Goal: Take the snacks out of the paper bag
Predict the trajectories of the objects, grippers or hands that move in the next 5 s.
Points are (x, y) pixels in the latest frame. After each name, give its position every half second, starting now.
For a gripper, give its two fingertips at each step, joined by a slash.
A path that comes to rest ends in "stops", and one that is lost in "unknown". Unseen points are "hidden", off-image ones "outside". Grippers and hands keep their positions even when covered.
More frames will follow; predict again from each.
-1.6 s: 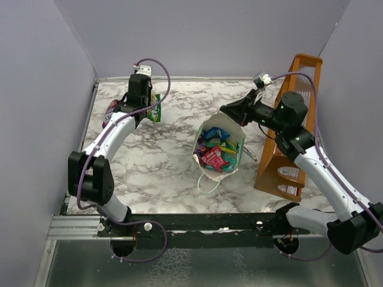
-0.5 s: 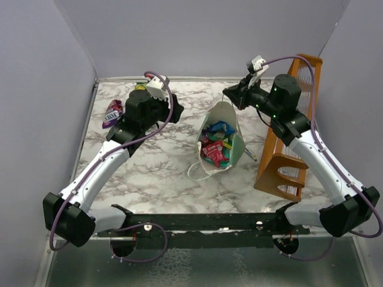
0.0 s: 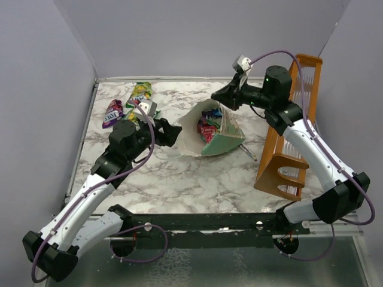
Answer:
green and white paper bag: (211, 130) (210, 136) (209, 141) (208, 145) (209, 148) (211, 149) (212, 148) stops
green and white candy packet: (215, 123) (218, 134) (219, 142) (220, 146) (222, 148) (223, 148) (223, 146) (222, 147) (220, 150) stops
small red snack packet: (208, 132) (207, 140) (206, 145) (206, 147) hidden hidden hidden (211, 155) hidden hidden hidden
small blue snack packet: (211, 114) hidden hidden hidden hidden hidden hidden hidden hidden (215, 132) (215, 132)
purple Fox's candy packet: (203, 124) (200, 130) (198, 133) (197, 135) (196, 138) (197, 139) (198, 137) (198, 134) stops
teal snack packet: (215, 129) (216, 141) (217, 149) (218, 151) (221, 152) (223, 152) (223, 150) (223, 148) (222, 146) stops
robot's left gripper: (167, 122)/(182, 127) (183, 140)/(195, 149) (201, 152)/(209, 159) (199, 155)/(207, 162) (205, 140)/(215, 149) (206, 136)/(218, 146) (214, 139)/(215, 140) (214, 141)/(214, 141) (209, 149)/(212, 153) (205, 149)/(214, 158) (210, 147)/(217, 154)
robot's right gripper: (210, 97)/(211, 96) (196, 121)/(196, 120) (198, 128)/(198, 127) (201, 136)/(201, 135) (202, 134)/(202, 133) (203, 131)/(203, 130) (203, 128)/(203, 128) (206, 122)/(206, 122) (207, 121)/(207, 121) stops

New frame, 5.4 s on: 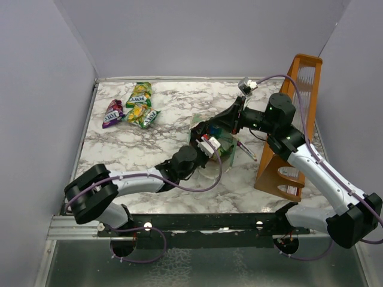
green and white candy packet: (217, 151) (213, 152) (187, 140) (159, 125) (140, 134) (134, 141) stops
small blue snack packet: (214, 131) (214, 131) (214, 132) (214, 132) (214, 132) (214, 132) (213, 137) (212, 141) stops
purple Fox's candy packet: (200, 132) (200, 131) (200, 132) (200, 133) (200, 133) (200, 132) (199, 137) (199, 140) stops
robot's left gripper: (213, 147)/(213, 147) (208, 151)/(209, 152) (175, 146)/(175, 147) (150, 121)/(150, 122) (138, 136)/(138, 136) (132, 138)/(137, 136) (134, 131)/(150, 125) (180, 143)/(189, 150) (208, 168)/(217, 180) (207, 157)/(214, 164) (201, 153)/(211, 163)
robot's right gripper: (209, 120)/(209, 120) (210, 119)/(210, 118) (210, 118)/(210, 118) (210, 118)/(210, 118) (210, 118)/(210, 118) (210, 120)/(210, 120) (209, 122)/(209, 122) (205, 132)/(205, 132) stops

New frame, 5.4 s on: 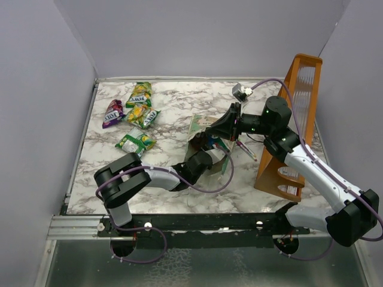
small red snack packet: hidden (217, 155) (199, 157) (173, 132) hidden hidden hidden hidden hidden (134, 161) (134, 161)
purple Fox's candy packet: (199, 141) (199, 134) stops
robot's left gripper: (202, 153)/(205, 157) (208, 148)/(208, 149) (195, 154)/(196, 155) (154, 126)/(155, 126) (133, 154)/(134, 154) (133, 161)/(133, 161) (131, 159)/(146, 147) (156, 135)/(169, 136) (203, 151)/(213, 159) (212, 153)/(216, 155) (209, 143)/(217, 148)
robot's right gripper: (205, 130)/(205, 130) (206, 127)/(206, 126) stops

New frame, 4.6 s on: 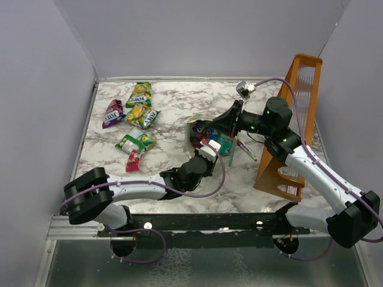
small blue snack packet: (214, 135) (214, 136) hidden hidden (213, 143) (199, 150) (149, 116) hidden hidden (156, 129) (156, 131)
robot's left gripper: (212, 153)/(217, 156) (208, 142)/(217, 146) (210, 133)/(219, 137) (212, 131)/(212, 132) (217, 154)/(217, 154) (191, 160)/(191, 160) (149, 128)/(150, 128) (155, 133)/(155, 133) (152, 136)/(162, 135) (150, 123)/(166, 123) (176, 143)/(185, 145)

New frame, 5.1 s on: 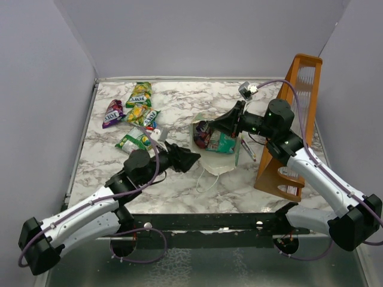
green and white paper bag: (215, 143) (215, 145) (214, 147) (214, 149) (211, 149) (208, 148) (210, 147) (211, 150) (211, 151) (208, 150) (208, 149)
purple Fox's candy packet: (203, 135) (203, 135) (203, 139) (202, 141) hidden hidden hidden (207, 147) (208, 146) (209, 143) (205, 139)
teal snack packet: (221, 143) (222, 144) (222, 146) (222, 148) (220, 149) (218, 150) (217, 149) (213, 156) (213, 160) (206, 164) (206, 164)
robot's left gripper: (191, 149)/(200, 154) (211, 157)/(222, 164) (209, 157)/(217, 162) (203, 142)/(215, 148) (191, 137)/(208, 143) (192, 130)/(208, 134) (203, 131)/(207, 133) (202, 140)/(205, 142) (201, 145)/(204, 147) (204, 143)/(207, 146) (201, 136)/(204, 139)

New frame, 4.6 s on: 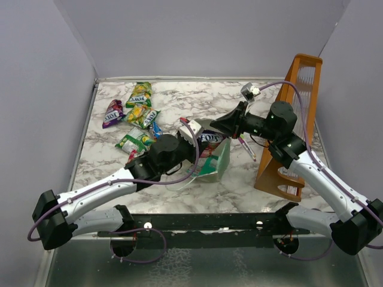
green and white paper bag: (208, 150) (208, 148) (207, 144) (205, 133) (203, 131) (200, 143) (201, 153) (201, 155) (201, 153) (202, 152) (206, 161)
purple Fox's candy packet: (209, 142) (204, 138) (182, 121) (142, 106) hidden (90, 139) stops
teal snack packet: (204, 165) (206, 164) (206, 161) (207, 145) (209, 139) (208, 145) (208, 149) (208, 151) (208, 149) (209, 148) (211, 154)
robot's left gripper: (204, 141)/(207, 143) (200, 136)/(203, 139) (186, 124)/(189, 128) (157, 110)/(162, 111) (109, 111)/(113, 109) (100, 131)/(107, 128) (109, 128)/(128, 118) (153, 120)/(168, 126) (178, 153)/(184, 162) (212, 171)/(216, 177) (205, 164)/(209, 167)
robot's right gripper: (211, 123)/(211, 122) (212, 121)/(212, 121) (220, 109)/(220, 108) (218, 93)/(218, 92) (204, 116)/(204, 115) (202, 131)/(202, 130) (203, 151)/(202, 151) (204, 156)/(204, 155) (199, 146)/(199, 145) (197, 140)/(197, 139) (202, 140)/(202, 139)

